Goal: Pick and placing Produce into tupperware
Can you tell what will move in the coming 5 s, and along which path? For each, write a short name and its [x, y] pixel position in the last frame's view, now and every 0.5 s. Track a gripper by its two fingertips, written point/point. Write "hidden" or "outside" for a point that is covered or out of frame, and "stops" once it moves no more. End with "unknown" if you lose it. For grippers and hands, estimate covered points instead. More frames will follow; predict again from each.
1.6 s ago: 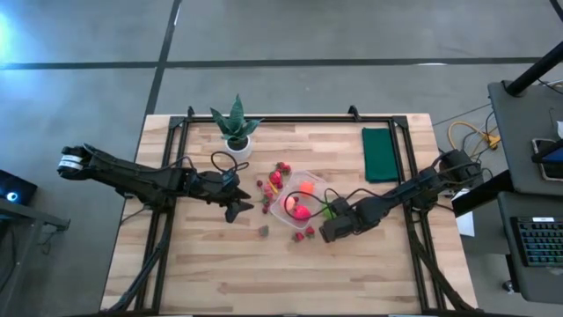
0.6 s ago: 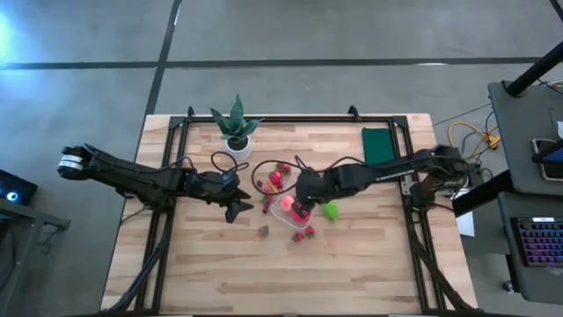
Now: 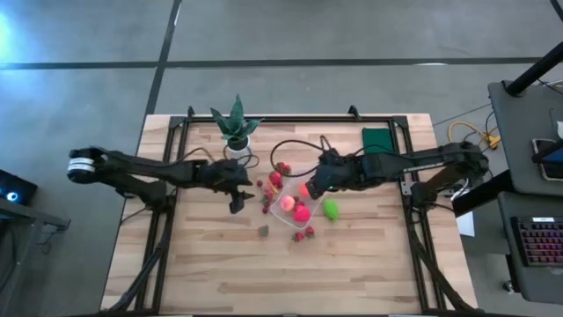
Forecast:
dark red grape: [259, 183] hidden hidden hidden hidden hidden hidden hidden [273, 177] [287, 187] [301, 196]
robot's left gripper: [253, 185]/[255, 195] [260, 180]/[260, 190] [261, 179]/[260, 190] [262, 180]/[261, 187] [261, 179]/[261, 185] [264, 182]/[263, 188] [263, 183]/[263, 189] [262, 184]/[262, 188] [278, 171]/[278, 175] [301, 187]/[301, 191] [298, 183]/[299, 194]
robot's right gripper: [313, 178]/[326, 170] [321, 175]/[335, 168] [322, 175]/[337, 168] [323, 175]/[337, 168] [323, 175]/[337, 169] [323, 175]/[337, 169] [323, 175]/[337, 169] [323, 175]/[337, 169] [323, 176]/[337, 170] [342, 170]/[358, 165] [357, 177]/[372, 171]

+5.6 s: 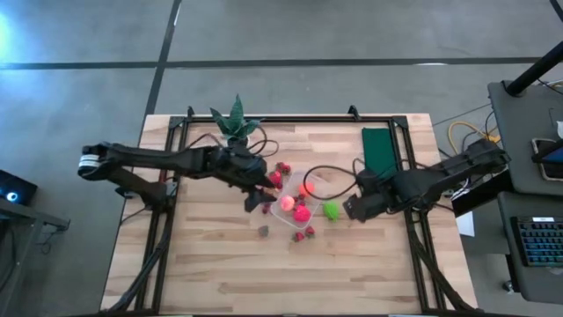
green fruit: [331, 209] [331, 209] hidden hidden hidden hidden hidden hidden [304, 188] [305, 190] [307, 193]
robot's left gripper: [276, 188]/[277, 198] [254, 199]/[256, 208] [253, 198]/[255, 207] [253, 198]/[255, 207] [253, 198]/[256, 207] [254, 197]/[256, 206] [254, 197]/[256, 205] [253, 196]/[256, 205] [254, 195]/[256, 204] [254, 194]/[257, 203] [258, 200]/[260, 209]
robot's right gripper: [352, 200]/[365, 192] [331, 219]/[343, 210] [328, 217]/[343, 207] [325, 216]/[339, 204] [324, 215]/[337, 202] [324, 214]/[337, 201] [325, 215]/[336, 204] [321, 215]/[330, 206] [308, 202]/[316, 194] [301, 200]/[312, 189] [310, 200]/[321, 186]

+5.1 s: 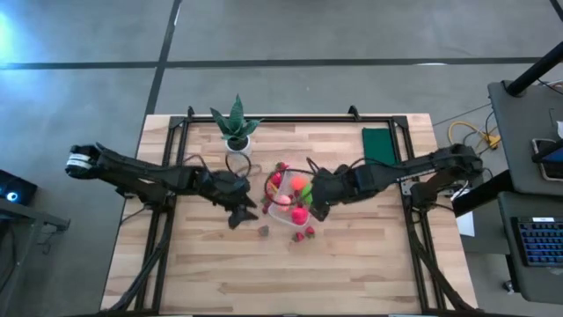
leafy strawberry: [263, 231] [263, 231] [263, 231] [266, 230] [267, 229] [268, 227] [274, 219] [281, 212] stops
robot's left gripper: [257, 208]/[258, 218] [260, 229]/[260, 241] [265, 221]/[266, 234] [270, 222]/[270, 234] [269, 221]/[269, 232] [269, 223]/[269, 231] [267, 215]/[267, 223] [284, 204]/[284, 212] [278, 197]/[280, 212] [244, 177]/[249, 190] [231, 178]/[236, 191]
robot's right gripper: [315, 201]/[326, 187] [330, 210]/[342, 196] [331, 211]/[345, 198] [333, 209]/[346, 196] [334, 208]/[348, 195] [335, 207]/[348, 195] [335, 207]/[348, 195] [338, 206]/[353, 194] [340, 208]/[355, 195] [325, 232]/[334, 216] [316, 237]/[324, 221]

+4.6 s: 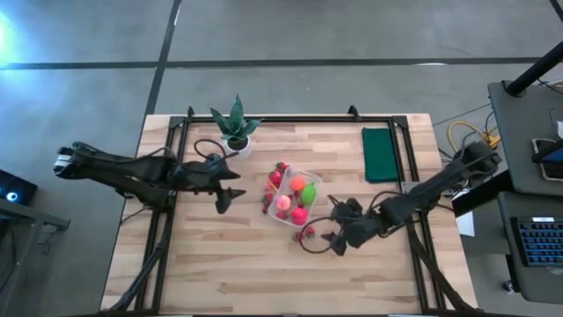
red strawberry: [310, 232] hidden hidden hidden hidden hidden hidden hidden hidden [292, 199] [293, 200]
robot's left gripper: [240, 176]/[245, 189] [230, 178]/[235, 191] [231, 178]/[235, 192] [231, 178]/[235, 192] [232, 179]/[236, 193] [234, 179]/[238, 193] [235, 181]/[239, 195] [236, 181]/[241, 195] [238, 180]/[243, 194] [240, 183]/[244, 197] [255, 202]/[254, 217]
robot's right gripper: [322, 235]/[330, 219] [313, 236]/[320, 219] [304, 243]/[310, 226] [307, 240]/[315, 223] [307, 240]/[314, 223] [308, 238]/[312, 226] [307, 232]/[310, 224] [310, 222]/[313, 215] [291, 203]/[296, 196] [300, 225]/[305, 210] [317, 232]/[325, 219]

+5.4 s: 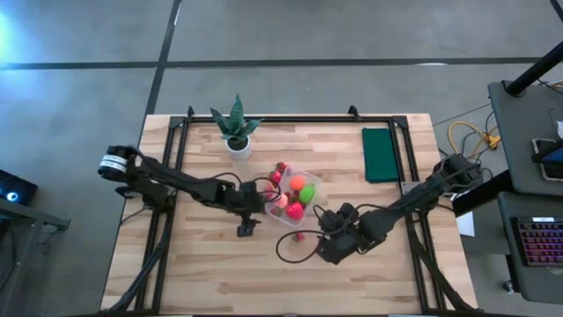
robot's left gripper: [262, 209]/[261, 222] [268, 212]/[268, 221] [267, 207]/[268, 217] [268, 205]/[269, 215] [265, 207]/[265, 216] [266, 207]/[267, 217] [267, 205]/[267, 214] [267, 208]/[267, 212] [267, 204]/[268, 208] [282, 201]/[282, 205] [290, 203]/[291, 213]

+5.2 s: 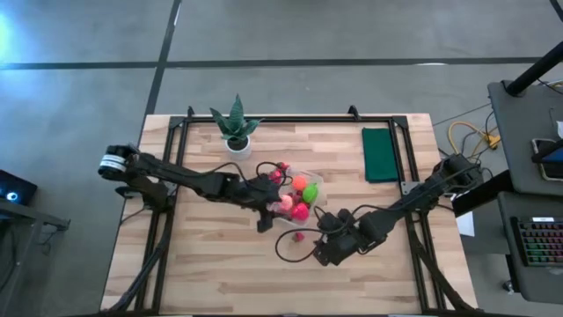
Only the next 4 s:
robot's left gripper: [282, 201]/[284, 213] [248, 202]/[248, 215] [233, 195]/[233, 208] [231, 193]/[232, 207] [233, 199]/[233, 213] stops
robot's right gripper: [315, 242]/[323, 231] [305, 248]/[314, 239] [299, 248]/[309, 239] [294, 242]/[306, 236] [290, 238]/[303, 234] [291, 239]/[305, 234] stops

